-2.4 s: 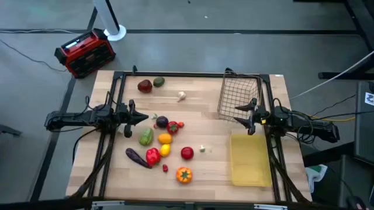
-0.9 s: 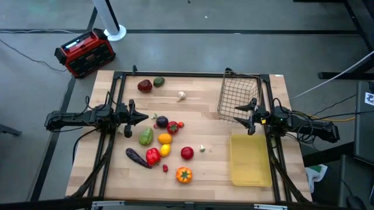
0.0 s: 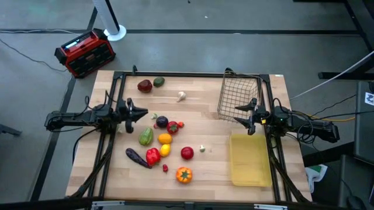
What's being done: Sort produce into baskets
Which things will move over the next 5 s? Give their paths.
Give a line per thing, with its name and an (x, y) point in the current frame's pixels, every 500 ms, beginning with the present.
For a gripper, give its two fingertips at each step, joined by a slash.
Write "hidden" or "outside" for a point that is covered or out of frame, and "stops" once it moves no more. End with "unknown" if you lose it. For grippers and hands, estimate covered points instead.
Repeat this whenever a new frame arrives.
robot's left gripper: (148, 110)/(148, 112) (145, 100)/(146, 106) (133, 84)/(136, 90) (142, 70)/(149, 77) (151, 74)/(157, 80) (145, 76)/(151, 86) (140, 76)/(147, 88) (142, 81)/(147, 92) (143, 78)/(148, 90) (144, 80)/(148, 91) (144, 82)/(149, 93)

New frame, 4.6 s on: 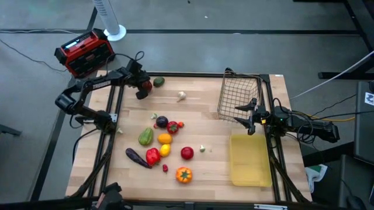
dark red apple: (145, 86) (145, 88) (147, 89) (165, 89) (192, 90) (213, 92) (227, 95) (238, 99) (242, 102) (240, 103) (239, 105)
robot's left gripper: (144, 80)/(148, 91) (145, 82)/(150, 93) (147, 85)/(152, 93) (168, 84)/(172, 94) (190, 87)/(194, 99) (224, 85)/(228, 97) (232, 90)/(237, 100) (231, 89)/(236, 100) (232, 84)/(237, 96) (214, 86)/(218, 100) (179, 111)/(183, 124)

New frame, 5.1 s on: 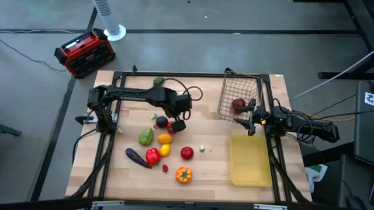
red tomato with green stem: (172, 127) (172, 127) (173, 126) (174, 125) (186, 119) (214, 104) (226, 103) (229, 104) (230, 112) stops
robot's left gripper: (175, 113)/(180, 126) (170, 117)/(175, 129) (170, 121)/(175, 133) (172, 122)/(176, 132) (183, 118)/(188, 127) (215, 101)/(219, 110) (226, 101)/(229, 109) (229, 101)/(231, 110) (229, 100)/(230, 111) (228, 94)/(228, 104) (221, 101)/(216, 108)

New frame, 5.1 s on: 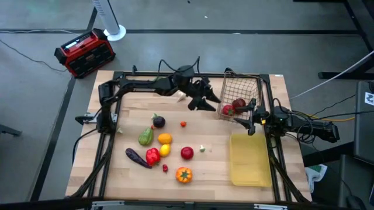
small orange-red strawberry: (183, 124) (183, 124) (183, 124) (183, 124) hidden hidden hidden (227, 106) (226, 108) (224, 112) (223, 114)
robot's left gripper: (219, 103)/(214, 111) (185, 109)/(188, 121) (183, 116)/(186, 129) (182, 119)/(185, 129) (183, 122)/(185, 126) (201, 118)/(203, 121) (218, 104)/(219, 107) (230, 106)/(231, 110) (227, 100)/(230, 107) (214, 87)/(217, 96) (187, 91)/(189, 101)
robot's right gripper: (234, 118)/(234, 109) (234, 118)/(234, 110) (238, 116)/(237, 107) (238, 116)/(237, 107) (238, 116)/(237, 107) (238, 116)/(237, 107) (238, 116)/(237, 107) (239, 116)/(238, 107) (239, 116)/(238, 107) (236, 116)/(235, 106) (217, 130)/(215, 120)

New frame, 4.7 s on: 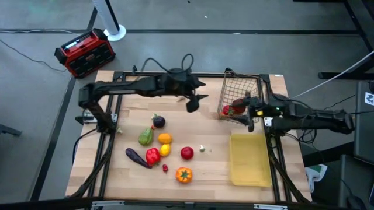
robot's left gripper: (204, 85)/(206, 95) (179, 94)/(181, 104) (170, 105)/(172, 114) (172, 112)/(173, 121) (172, 113)/(173, 122) (172, 113)/(173, 122) (172, 113)/(173, 122) (172, 115)/(173, 124) (172, 121)/(172, 131) (173, 138)/(172, 148) (169, 161)/(166, 171)
robot's right gripper: (229, 118)/(228, 108) (211, 139)/(209, 129) (204, 152)/(202, 142) (203, 154)/(202, 144) (203, 153)/(201, 143) (202, 150)/(201, 145) (204, 153)/(204, 150) (215, 155)/(214, 152) (236, 159)/(236, 155) (245, 160)/(244, 157) (247, 163)/(245, 157)

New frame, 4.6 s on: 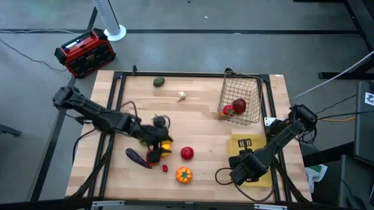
small crimson pepper: (165, 169) hidden hidden hidden hidden hidden (183, 159) (193, 153) (198, 151) (198, 151) hidden
robot's left gripper: (173, 143)/(171, 153) (169, 163)/(166, 173) (170, 166)/(166, 175) (169, 166)/(165, 175) (168, 167)/(165, 172) (173, 165)/(171, 170) (189, 154)/(189, 160) (199, 150)/(199, 155) stops
robot's right gripper: (245, 161)/(245, 157) (246, 163)/(245, 156) (245, 164)/(244, 155) (244, 165)/(242, 156) (243, 166)/(241, 157) (233, 163)/(231, 154) (215, 156)/(213, 148) (201, 153)/(199, 146) (199, 154)/(196, 147) (198, 153)/(197, 150) (198, 153)/(197, 150)

